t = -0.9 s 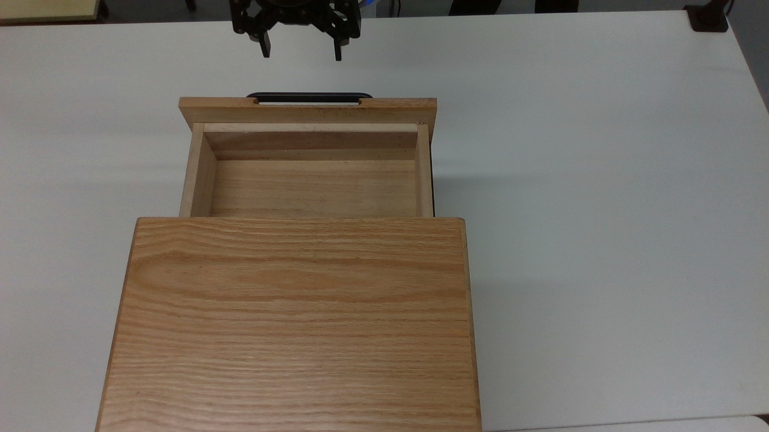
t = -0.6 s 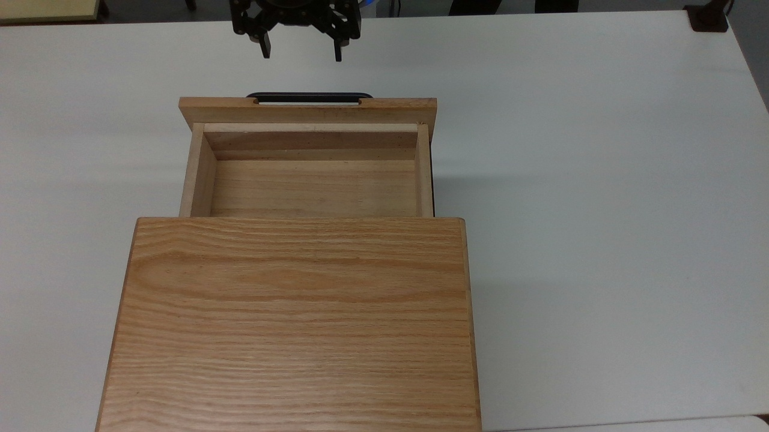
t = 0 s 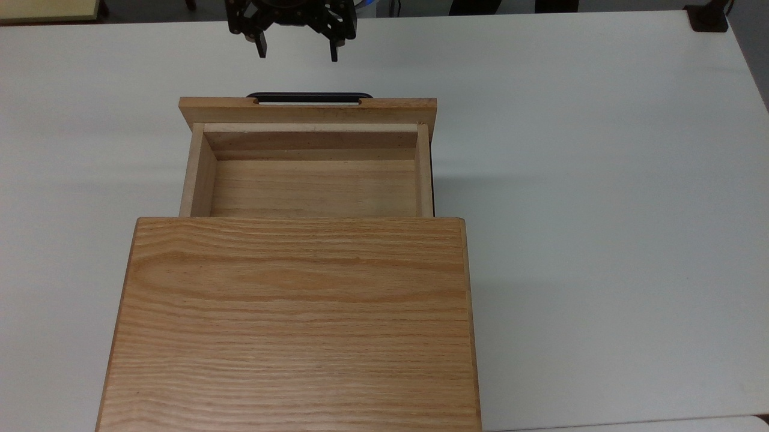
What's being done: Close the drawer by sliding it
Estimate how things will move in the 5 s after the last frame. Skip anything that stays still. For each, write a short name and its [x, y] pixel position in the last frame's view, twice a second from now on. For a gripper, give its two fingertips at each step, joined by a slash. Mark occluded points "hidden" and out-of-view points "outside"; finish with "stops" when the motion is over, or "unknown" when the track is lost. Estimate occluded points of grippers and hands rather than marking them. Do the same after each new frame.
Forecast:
wooden drawer with black handle: [305, 198] [305, 198] [305, 198] [305, 198] [304, 221] [301, 271] [297, 321] stops
gripper: [268, 55]/[334, 58] [279, 61]/[326, 63] [303, 70]/[305, 71] [308, 101]/[311, 101] [318, 120]/[321, 120] [313, 170]/[315, 170] [307, 226]/[310, 227] [307, 226]/[309, 226] [303, 152]/[306, 152] [296, 82]/[299, 82] [277, 47]/[294, 48]

